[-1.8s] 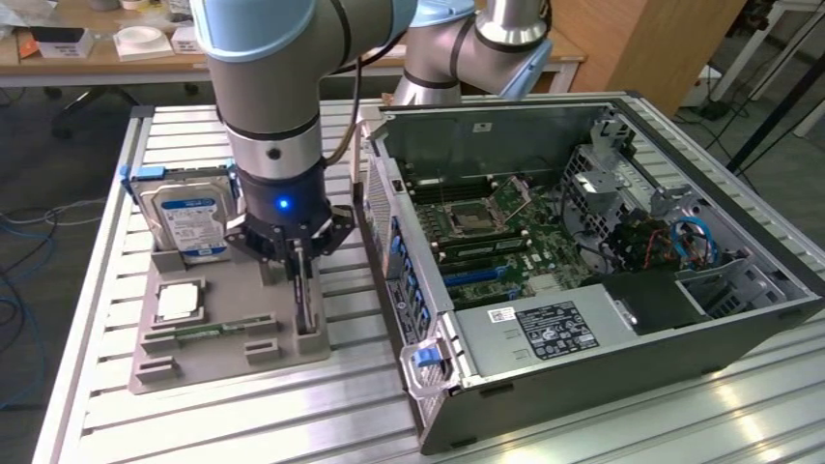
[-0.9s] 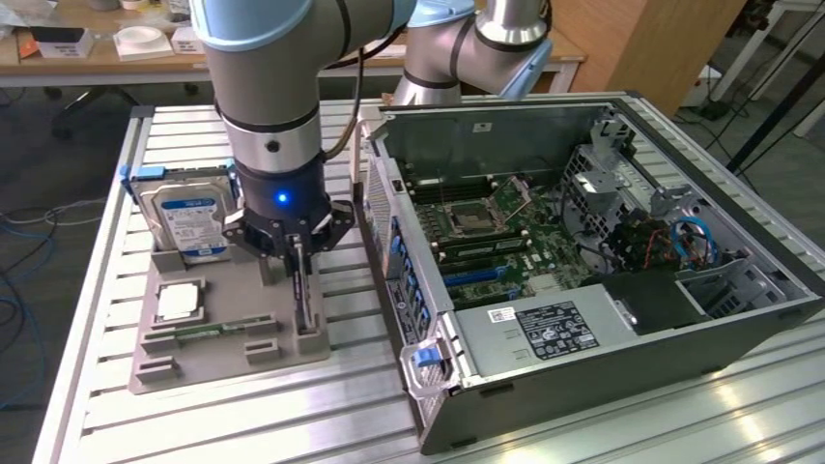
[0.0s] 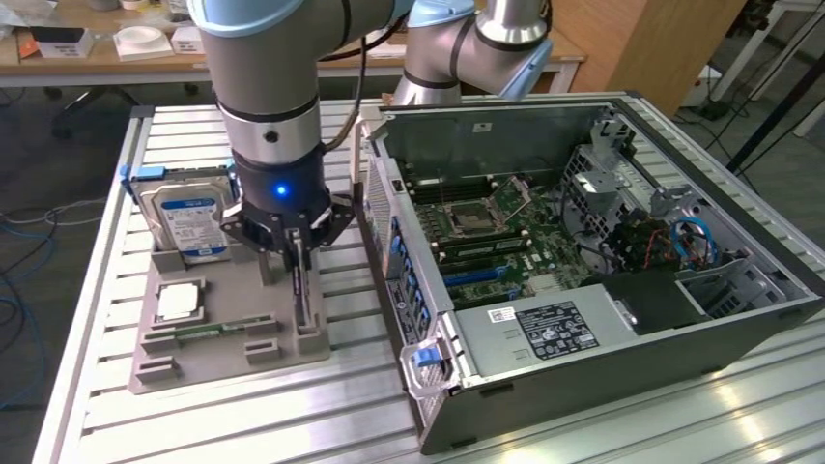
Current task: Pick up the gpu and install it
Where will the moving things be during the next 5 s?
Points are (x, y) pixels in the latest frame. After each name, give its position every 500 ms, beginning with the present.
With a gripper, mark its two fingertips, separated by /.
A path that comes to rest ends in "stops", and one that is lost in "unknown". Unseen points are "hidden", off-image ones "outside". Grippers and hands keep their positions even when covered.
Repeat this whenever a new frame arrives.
graphics card: (298, 275) (297, 265) (296, 256) (295, 251) (295, 249) (294, 247) (294, 245) (293, 236) (292, 226) (290, 217) (289, 205)
gripper: (305, 266)/(291, 268) (304, 257)/(289, 259) (303, 247)/(288, 248) (303, 244)/(288, 245) (303, 244)/(288, 245) (303, 241)/(287, 242) (302, 237)/(286, 238) (302, 231)/(286, 233) (301, 224)/(285, 225) (300, 211)/(283, 213) (298, 197)/(281, 198)

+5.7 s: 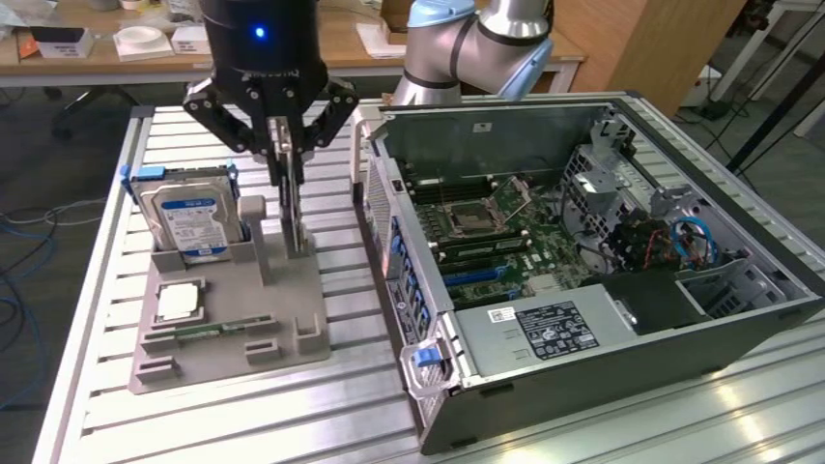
graphics card: (287, 187) (286, 170) (284, 152) (282, 135) (302, 134) (321, 133) (341, 131) (362, 131) (383, 130) (404, 129) (422, 128)
gripper: (297, 181)/(278, 182) (295, 166)/(276, 167) (293, 145)/(273, 146) (292, 132)/(271, 132) (300, 131)/(280, 132) (324, 129)/(304, 130) (348, 128)/(329, 128) (370, 126)/(352, 127) (391, 125)/(373, 126) (410, 124)/(392, 124) (427, 123)/(410, 123)

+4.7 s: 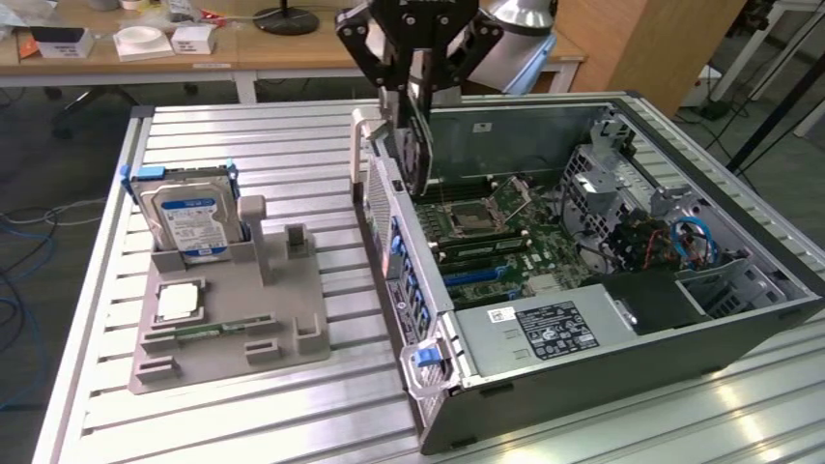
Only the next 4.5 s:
graphics card: (412, 129) (428, 127) (442, 126) (454, 126) (467, 126) (481, 125) (495, 125) (509, 125) (522, 125) (533, 125)
gripper: (417, 123)/(399, 124) (433, 122)/(416, 123) (447, 122)/(430, 122) (458, 121)/(442, 121) (470, 120)/(454, 121) (484, 119)/(468, 120) (498, 118)/(482, 119) (513, 117)/(497, 118) (525, 116)/(510, 117) (536, 116)/(521, 116)

